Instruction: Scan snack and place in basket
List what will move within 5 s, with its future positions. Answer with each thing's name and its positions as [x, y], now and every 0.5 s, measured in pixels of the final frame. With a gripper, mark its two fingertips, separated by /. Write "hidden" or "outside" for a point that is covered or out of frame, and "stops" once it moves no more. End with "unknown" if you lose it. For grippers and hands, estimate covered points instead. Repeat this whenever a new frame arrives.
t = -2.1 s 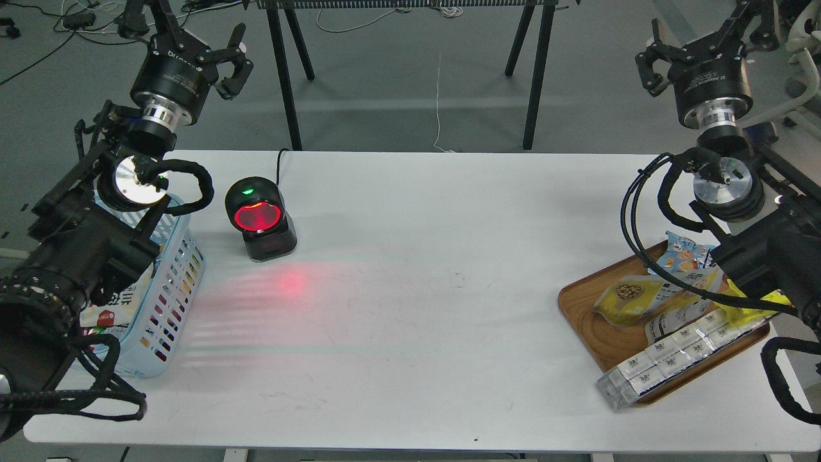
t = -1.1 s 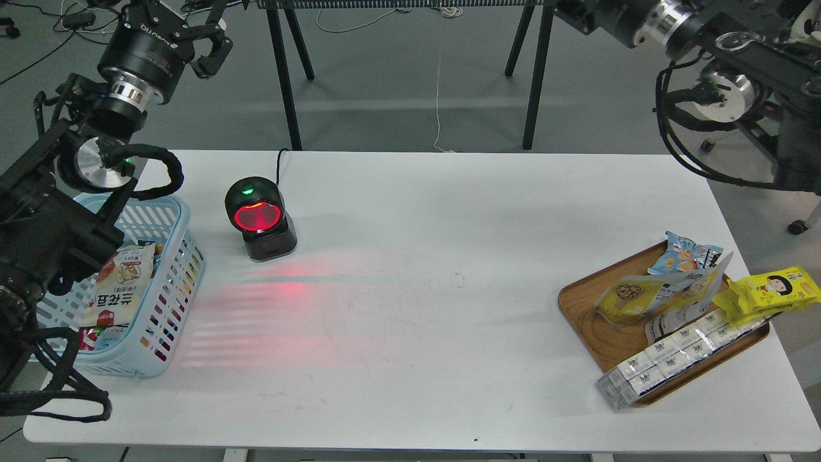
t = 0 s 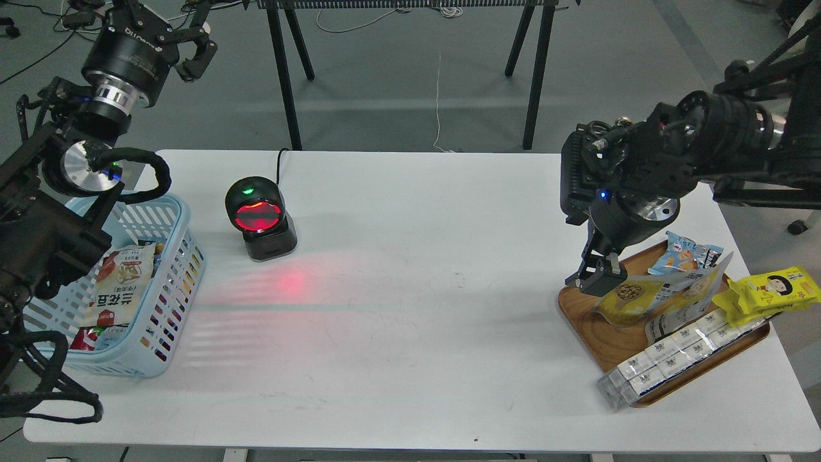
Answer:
yellow and white snack pouch: [649, 294] [648, 294] [646, 295] [636, 294] [576, 273] [516, 252] [449, 278] [421, 292] [414, 298] [432, 293] [432, 293]
robot's left gripper: outside/[215, 19] outside/[214, 22] outside/[216, 27] outside/[215, 29] outside/[216, 29] outside/[216, 30] outside/[211, 41] outside/[209, 47] [152, 3]/[210, 52] [151, 3]/[209, 53] outside/[211, 33]
robot's right gripper: [572, 283]/[576, 228] [643, 304]/[631, 257] [664, 299]/[657, 271] [659, 284]/[659, 284] [644, 227]/[644, 227] [551, 230]/[551, 230] [477, 263]/[477, 263] [442, 284]/[442, 284] [438, 290]/[438, 280] [421, 288]/[422, 249] [421, 152]/[448, 103]

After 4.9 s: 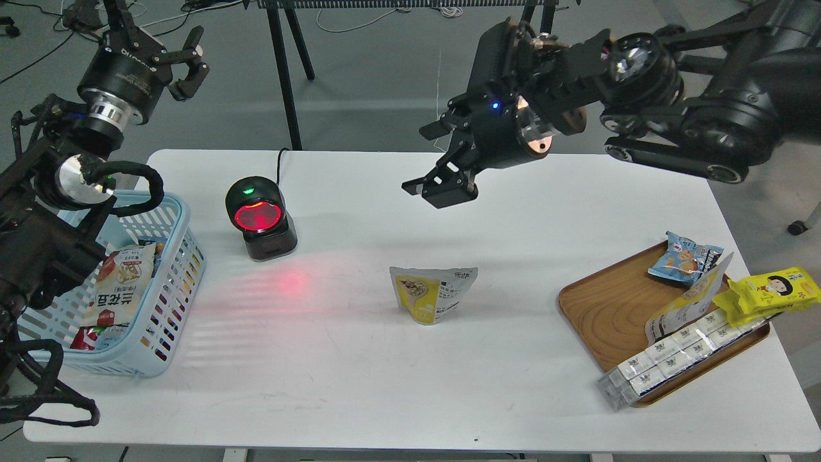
yellow and white snack pouch: [432, 293] [432, 293] [432, 293] [432, 293] [432, 293] [434, 293] [435, 293] [451, 285] [388, 267] [306, 260] [290, 256]
robot's left gripper: outside/[209, 39] outside outside [499, 112]/[460, 62] [462, 255]/[452, 210] [428, 274]/[423, 250] [435, 270]/[434, 265] [444, 266]/[444, 265] [389, 235]/[389, 235] [293, 228]/[293, 228] [281, 227]/[280, 227]
robot's right gripper: [416, 181]/[436, 128] [509, 29]/[549, 29] outside/[642, 25] [755, 33]/[683, 83] [759, 96]/[688, 127] [771, 96]/[699, 126] [782, 100]/[710, 128] stops

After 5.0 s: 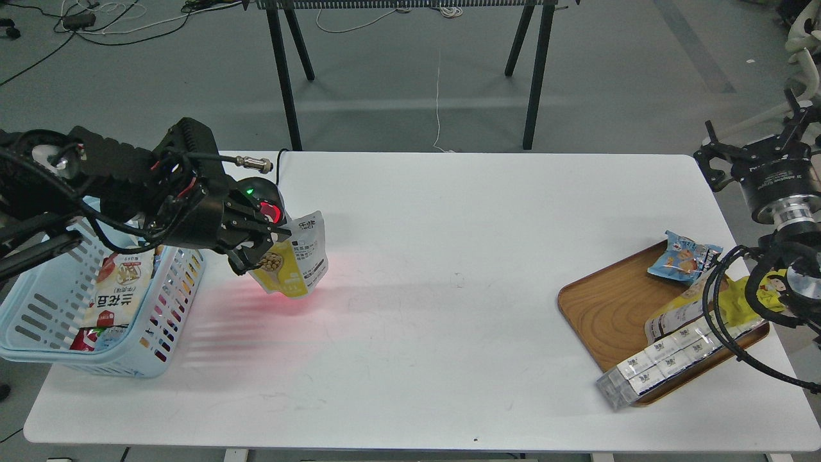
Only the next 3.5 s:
yellow and white snack pouch: [289, 255] [289, 257] [279, 247] [167, 214] [79, 226] [154, 269] stops
robot's left gripper: [281, 227]/[281, 227] [282, 229]/[281, 228] [276, 219]/[275, 218] [145, 182]/[145, 181] [33, 196]/[30, 194] [60, 227]/[14, 177] outside outside
robot's right gripper: [783, 97]/[711, 125] [783, 96]/[711, 125] [783, 98]/[711, 126] [782, 101]/[710, 129] [770, 103]/[700, 130] [770, 101]/[699, 129] [780, 44]/[706, 84] outside/[753, 38]

